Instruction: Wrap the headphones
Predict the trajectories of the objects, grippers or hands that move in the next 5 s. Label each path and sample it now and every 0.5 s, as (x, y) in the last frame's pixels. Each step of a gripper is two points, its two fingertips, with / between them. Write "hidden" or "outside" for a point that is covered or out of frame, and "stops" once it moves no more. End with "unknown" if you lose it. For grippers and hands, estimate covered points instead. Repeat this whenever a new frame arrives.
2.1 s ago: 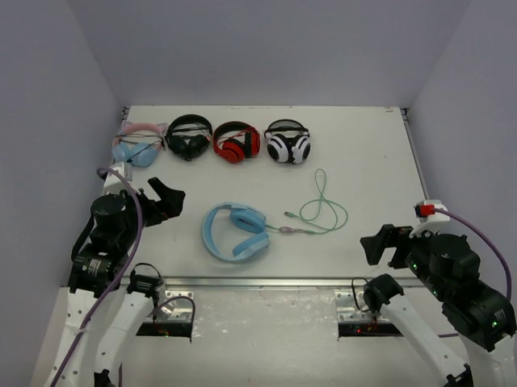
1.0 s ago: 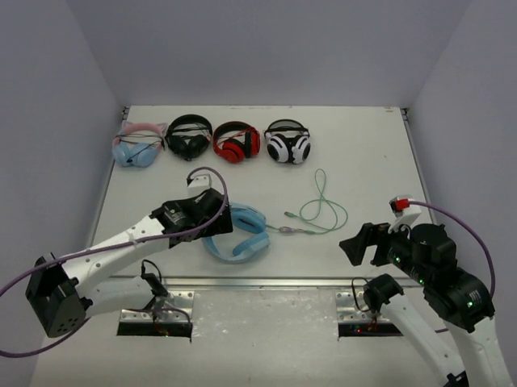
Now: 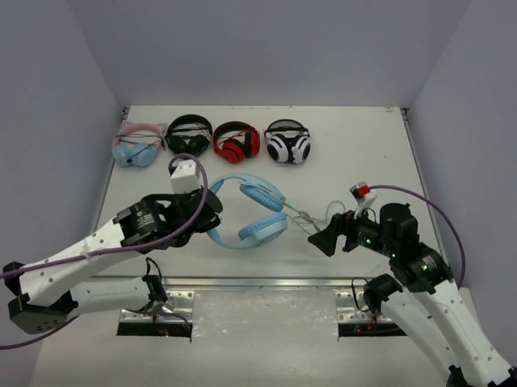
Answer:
light blue headphones with green cable: (249, 212) (242, 192) (235, 170) (229, 161) (227, 161) (246, 172) (266, 190) (271, 211) (271, 216) stops
robot's left gripper: (205, 213)/(208, 213) (193, 192)/(197, 191) (186, 167)/(190, 167) (179, 158)/(182, 157) (180, 158)/(183, 158) (189, 146)/(193, 146) (218, 171)/(222, 171) (236, 184)/(239, 186) (236, 190)/(239, 191) stops
robot's right gripper: (309, 238)/(329, 227) (296, 226)/(306, 217) (297, 213)/(301, 209) (306, 179)/(307, 179) (300, 193)/(306, 188) (293, 197)/(294, 197) (342, 170)/(342, 170) (319, 180)/(320, 179) (290, 187)/(291, 187) (295, 175)/(296, 175) (299, 179)/(299, 179)

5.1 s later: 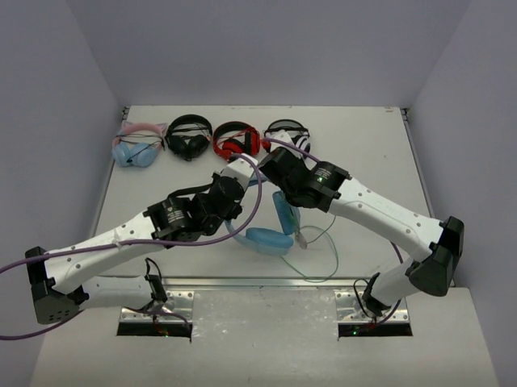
light blue headphones with green cable: (267, 219) (268, 214) (265, 212) (262, 211) (258, 211) (259, 207) (263, 201) (265, 199) (254, 162) (232, 110) (233, 87)
robot's left gripper: (232, 190)/(236, 192) (232, 190)/(234, 192) (230, 189)/(233, 191) (225, 190)/(228, 191) (221, 190)/(224, 191) (217, 185)/(220, 186) (223, 187)/(226, 188) (224, 180)/(227, 181) (204, 152)/(208, 153) (183, 122)/(186, 121) (178, 105)/(182, 103)
robot's right gripper: (297, 181)/(298, 180) (290, 183)/(291, 183) (291, 190)/(292, 189) (293, 188)/(293, 187) (296, 186)/(297, 186) (308, 193)/(309, 193) (305, 188)/(306, 188) (278, 182)/(297, 170) (263, 186)/(271, 179) (241, 199)/(243, 196) (232, 236)/(232, 235)

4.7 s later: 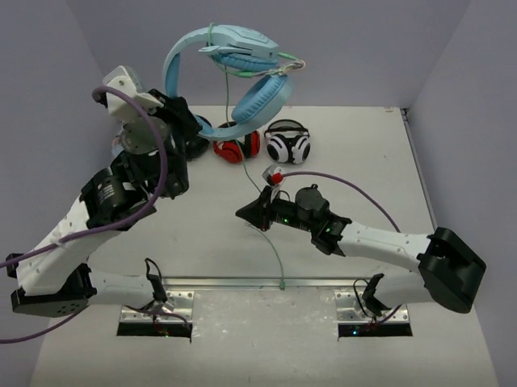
light blue headphones with green cable: (232, 82) (233, 91) (236, 149) (265, 199) (279, 212) (278, 197) (276, 181) (265, 160) (261, 134) (276, 132) (268, 156)
robot's left gripper: (176, 100)/(180, 98) (178, 105)/(182, 103) (193, 154)/(196, 153) (223, 189)/(226, 189) (240, 198)/(243, 199) (231, 182)/(234, 184) (229, 158)/(233, 158) (213, 140)/(217, 140) (204, 129)/(208, 128) (221, 128)/(225, 126) (217, 150)/(221, 149)
robot's right gripper: (235, 212)/(236, 212) (244, 235)/(244, 234) (255, 205)/(256, 204) (292, 159)/(293, 159) (301, 156)/(301, 156) (300, 159)/(302, 158) (283, 167)/(287, 165) (266, 178)/(266, 178) (252, 221)/(252, 221) (246, 229)/(246, 229) (270, 211)/(270, 211)

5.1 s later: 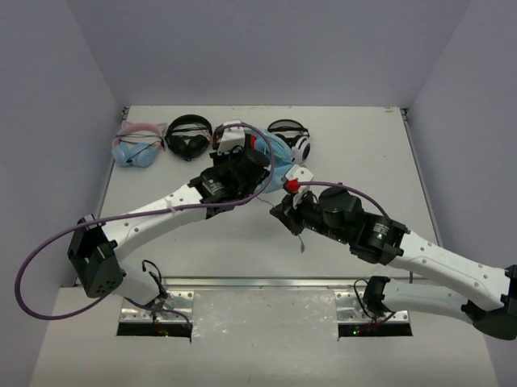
light blue headphones with green cable: (266, 160) (263, 196) (261, 197) (268, 207) (275, 218) (274, 212) (278, 214) (281, 209) (284, 202) (284, 202) (295, 227)
robot's left gripper: (218, 154)/(221, 154) (225, 188)/(228, 188) (224, 193)/(228, 193) (231, 199)/(234, 199) (242, 207)/(245, 208) (236, 199)/(240, 200) (242, 198)/(246, 199) (248, 188)/(251, 189) (254, 175)/(257, 177) (260, 176)/(263, 178) (287, 200)/(289, 202)
robot's right gripper: (270, 210)/(271, 209) (283, 198)/(283, 197) (278, 186)/(279, 185) (278, 177)/(279, 174) (282, 174)/(282, 172) (290, 171)/(291, 170) (300, 171)/(304, 167) (309, 178)/(317, 173) (318, 183)/(339, 182) (340, 179)/(366, 182) (312, 181)/(334, 176)

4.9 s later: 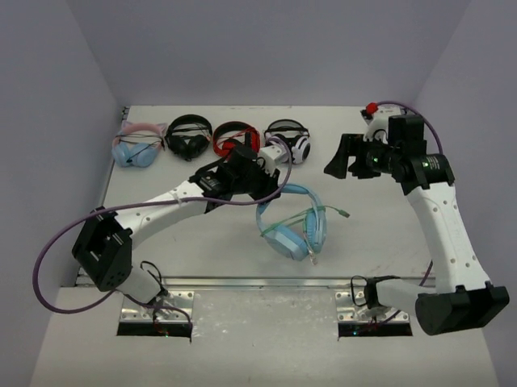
light blue headphones with green cable: (293, 223) (301, 237) (299, 236) (293, 228) (301, 204) (319, 172) (338, 150) (338, 145) (336, 143) (337, 138) (335, 134)
robot's left gripper: (278, 193)/(280, 195) (293, 205)/(295, 207) (292, 201)/(293, 203) (282, 180)/(294, 194) (250, 156)/(278, 168) (205, 205)/(233, 214) (208, 207)/(234, 218) (211, 208)/(236, 220) (214, 210)/(239, 224) (217, 213)/(242, 228) (219, 215)/(243, 230)
robot's right gripper: (325, 170)/(347, 168) (306, 206)/(326, 198) (313, 209)/(319, 205) (310, 204)/(314, 202) (323, 193)/(327, 192) (351, 152)/(356, 152) (369, 129)/(373, 129) (362, 137)/(366, 137) (360, 129)/(363, 128) (357, 123)/(364, 120) (352, 119)/(364, 113)

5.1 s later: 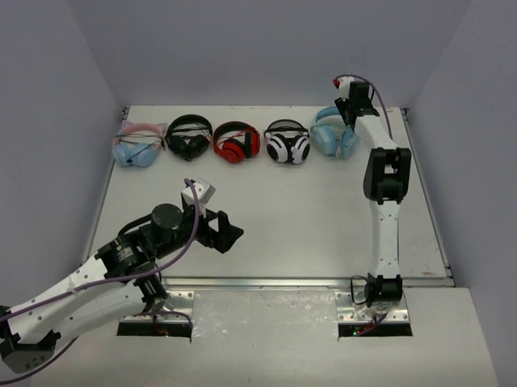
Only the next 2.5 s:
robot's left gripper: (219, 215)/(243, 230) (217, 214)/(242, 228) (213, 212)/(239, 225) (149, 199)/(180, 188) (126, 196)/(156, 179) (134, 197)/(165, 183)
robot's right gripper: (351, 116)/(365, 109) (346, 106)/(371, 98) (343, 105)/(370, 101) (329, 140)/(360, 141) (355, 199)/(388, 201) (360, 220)/(393, 219)

